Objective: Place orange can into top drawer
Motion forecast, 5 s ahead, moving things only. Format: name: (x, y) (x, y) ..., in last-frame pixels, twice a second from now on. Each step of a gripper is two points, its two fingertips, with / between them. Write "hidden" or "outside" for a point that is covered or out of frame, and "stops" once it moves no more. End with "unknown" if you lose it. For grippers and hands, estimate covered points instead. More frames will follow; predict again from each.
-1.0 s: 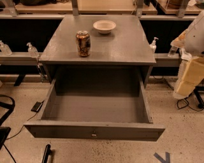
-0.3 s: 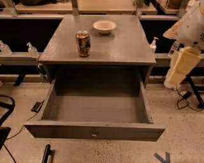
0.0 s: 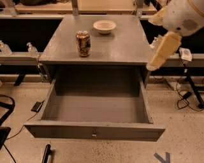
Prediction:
robot gripper: (150, 67)/(149, 21) (125, 49)/(132, 5) (109, 39)/(125, 1) (104, 41)/(119, 3) (90, 46)/(106, 11) (84, 48)/(102, 18) (78, 50)/(99, 24) (73, 52)/(95, 29) (69, 54)/(88, 30) (72, 49)/(92, 30) (78, 44)/(87, 35)

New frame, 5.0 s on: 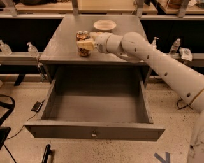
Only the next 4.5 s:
orange can: (84, 43) (82, 43) (79, 44) (88, 48) (105, 54) (108, 54) (112, 66) (116, 84) (118, 97) (122, 104)
robot gripper: (78, 44)/(87, 35) (78, 43)/(85, 35) (76, 44)/(83, 36) (87, 50)/(93, 42) (105, 56)/(111, 47) (107, 57)/(113, 48) (112, 69)/(116, 59) (117, 87)/(120, 77) (119, 101)/(122, 89) (122, 108)/(128, 87)

